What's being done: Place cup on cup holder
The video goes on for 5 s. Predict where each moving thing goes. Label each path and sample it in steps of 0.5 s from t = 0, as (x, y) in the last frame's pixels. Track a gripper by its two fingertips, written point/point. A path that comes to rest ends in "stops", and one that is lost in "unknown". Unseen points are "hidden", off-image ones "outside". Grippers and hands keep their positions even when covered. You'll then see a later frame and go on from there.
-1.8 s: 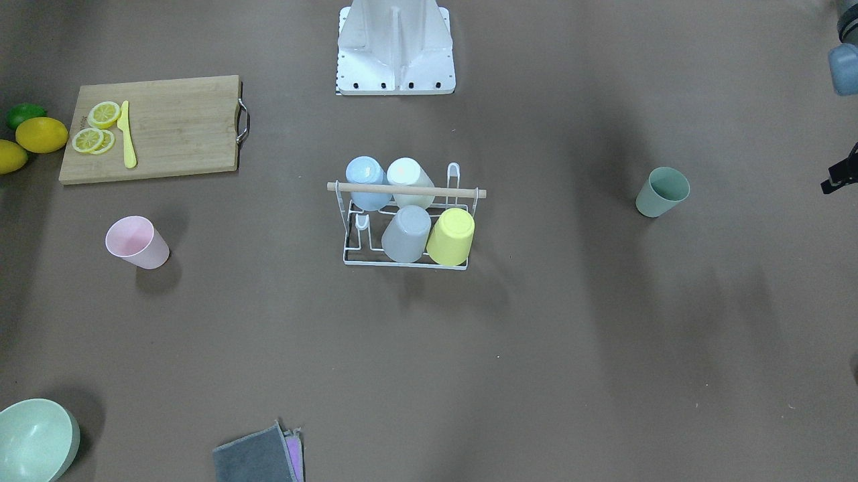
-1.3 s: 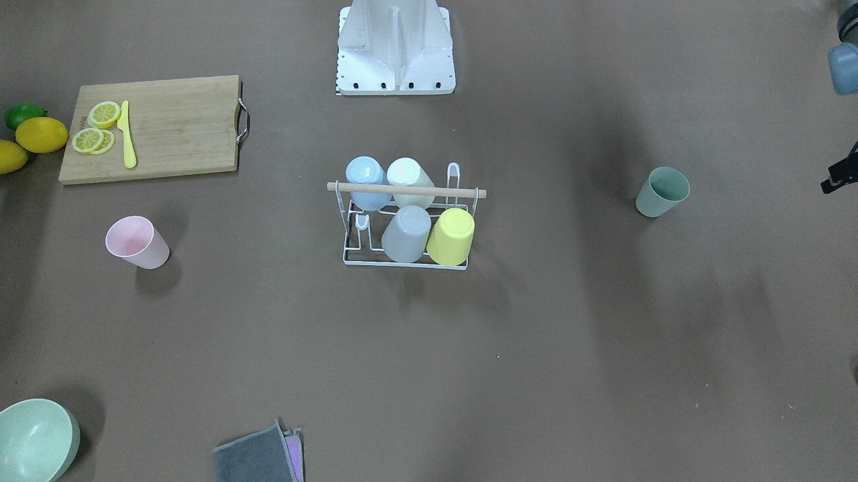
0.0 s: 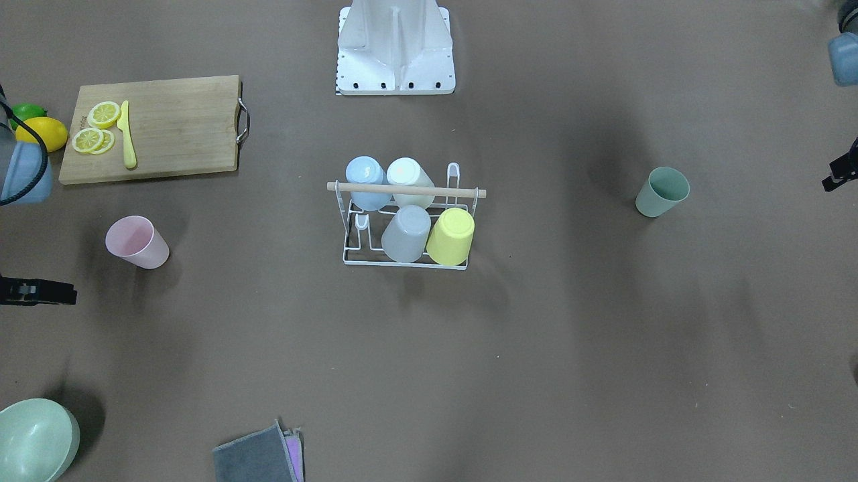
pink cup: (137, 242) (137, 242) (137, 242) (137, 242) (137, 242) hidden hidden hidden hidden (149, 254) (171, 266)
robot's left gripper: outside/(826, 188) outside/(829, 189) outside outside (846, 254)/(789, 268) (784, 237)/(732, 247) (742, 228)/(693, 234) (719, 222)/(671, 227) (704, 216)/(657, 219) (692, 212)/(646, 214) (693, 208)/(647, 210)
robot's right gripper: (70, 298)/(11, 298) (124, 309)/(68, 311) (155, 298)/(101, 297) (153, 269)/(101, 275) (164, 262)/(115, 267) (173, 255)/(125, 259) (174, 250)/(128, 252) (170, 248)/(136, 250) (169, 254)/(134, 258) (184, 260)/(154, 270) (200, 267)/(177, 287)

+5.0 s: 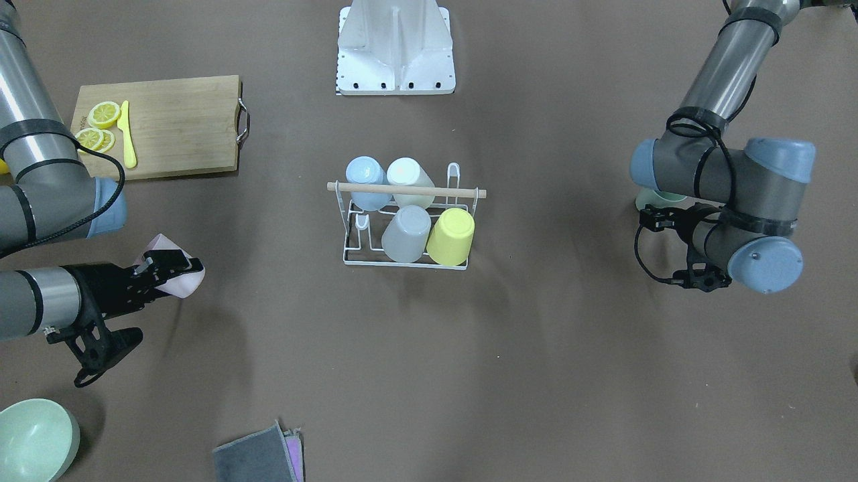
pink cup: (173, 266) (147, 250) (121, 233) (120, 230) (127, 232) (144, 232) (196, 230) (242, 228) (284, 225) (325, 223) (347, 214)
green cup: (662, 191) (662, 191) (662, 191) (662, 191) (662, 191) (662, 191) (662, 191) (680, 209) (710, 239) (741, 270) (766, 279)
robot's left gripper: (693, 208)/(648, 210) (694, 207)/(648, 209) (691, 205)/(646, 207) (687, 205)/(642, 207) (685, 200)/(641, 202) (680, 192)/(637, 194) (667, 190)/(637, 191) (677, 199)/(647, 202) (717, 230)/(684, 234) (741, 280)/(709, 284) (772, 318)/(738, 322)
robot's right gripper: (201, 266)/(178, 287) (208, 237)/(199, 270) (149, 204)/(164, 250) (107, 201)/(127, 248) (105, 204)/(123, 248) (155, 199)/(171, 236) (204, 197)/(222, 232) (249, 195)/(271, 228) (289, 200)/(312, 233) (327, 198)/(351, 231) (353, 188)/(379, 219)

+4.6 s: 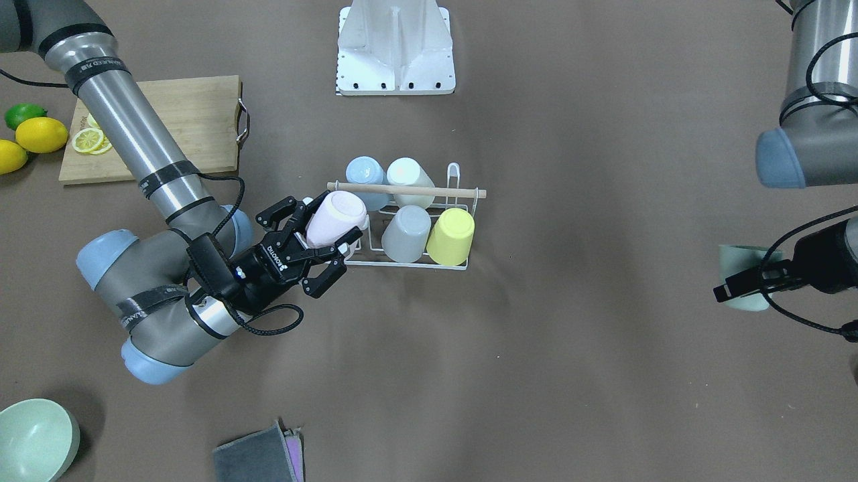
pink cup: (335, 222) (351, 212) (366, 202) (366, 213) (362, 231) stops
green cup: (748, 277) (771, 280) (795, 282) (722, 256) (619, 221) (525, 180) (478, 158) (467, 154) (468, 157) (469, 160) (462, 162)
robot's left gripper: (747, 290)/(715, 294) (777, 322)/(743, 325) (808, 329)/(771, 321) (783, 302)/(739, 280) (654, 264)/(609, 237) (541, 212)/(501, 185) (490, 181)/(454, 158) (479, 177)/(445, 158) (479, 181)/(445, 163) (484, 185)/(449, 167) (500, 184)/(451, 163)
robot's right gripper: (335, 196)/(359, 228) (357, 186)/(382, 217) (369, 176)/(395, 206) (370, 174)/(397, 203) (328, 190)/(361, 235) (185, 190)/(209, 244) (78, 205)/(119, 263) (124, 271)/(159, 283) (168, 274)/(163, 257) (148, 245)/(120, 230) (113, 245)/(72, 244)

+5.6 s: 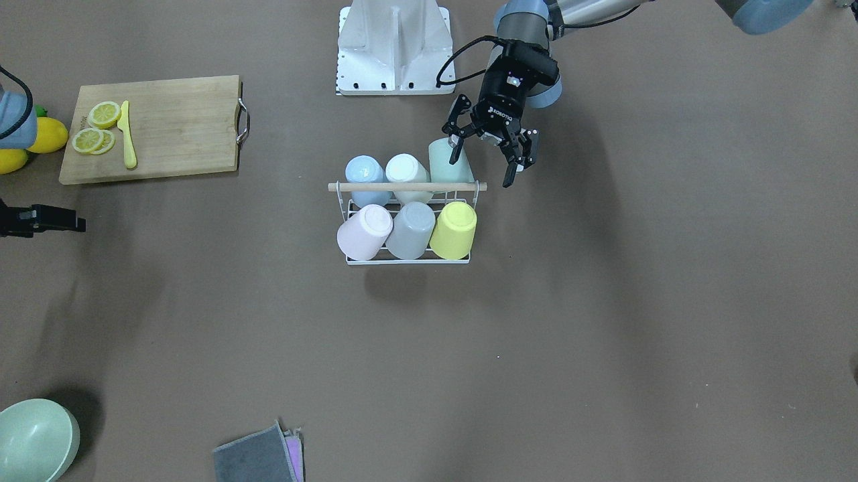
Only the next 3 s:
robot's left gripper: (505, 187)/(455, 166) (551, 208)/(493, 184) (653, 284)/(583, 270) (793, 335)/(720, 336) (855, 318)/(789, 322) outside/(838, 266) outside
robot's right gripper: (83, 226)/(34, 232) (12, 214)/outside outside outside outside outside outside

